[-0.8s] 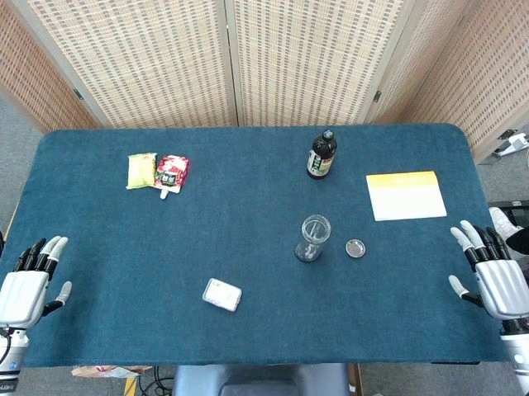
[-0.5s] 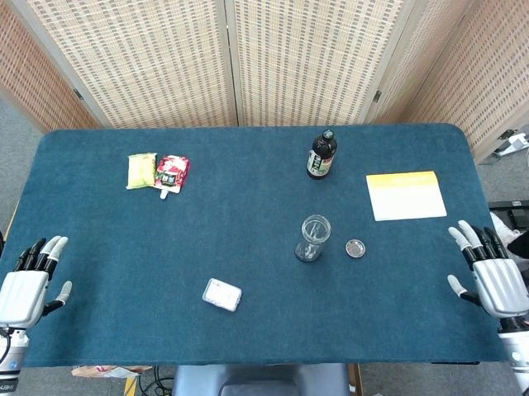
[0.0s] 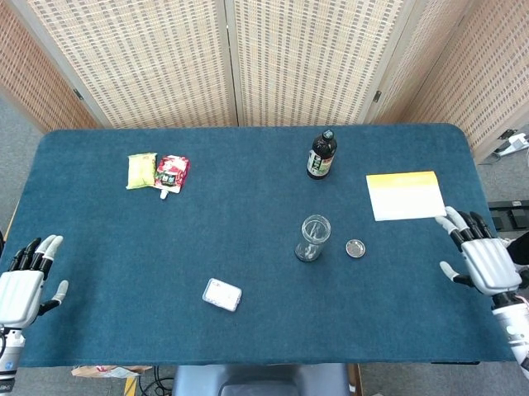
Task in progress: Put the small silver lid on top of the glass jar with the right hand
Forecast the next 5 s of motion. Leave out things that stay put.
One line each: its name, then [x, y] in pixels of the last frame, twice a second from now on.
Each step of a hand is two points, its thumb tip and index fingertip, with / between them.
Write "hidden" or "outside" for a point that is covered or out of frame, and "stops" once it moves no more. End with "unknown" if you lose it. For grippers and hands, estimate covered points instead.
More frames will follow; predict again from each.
small silver lid: [355, 248] [355, 248] [355, 248] [355, 248] [355, 248] [355, 249] [355, 250] [356, 250] [354, 244] [349, 235] [337, 226]
left hand: [65, 282]/[60, 238] [63, 282]/[57, 237] [57, 282]/[50, 237] [53, 282]/[45, 237] [50, 282]/[40, 236] stops
right hand: [442, 264]/[437, 218] [403, 247]/[396, 223] [383, 247]/[375, 231] [373, 251]/[366, 237] [364, 252]/[359, 240] [360, 251]/[356, 242] [359, 251]/[356, 243] [358, 252]/[355, 243] [357, 246]/[354, 237] [353, 236]/[349, 227] [340, 227]/[337, 218]

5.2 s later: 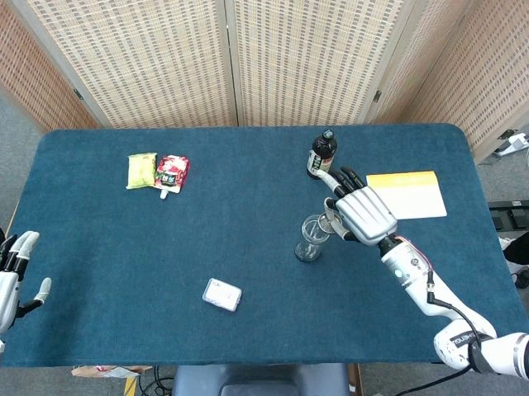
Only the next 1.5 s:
small silver lid: [330, 223] [318, 225] stops
right hand: [333, 224]/[330, 215] [320, 224]/[316, 216] [327, 229]/[312, 210] [341, 228]/[324, 198]

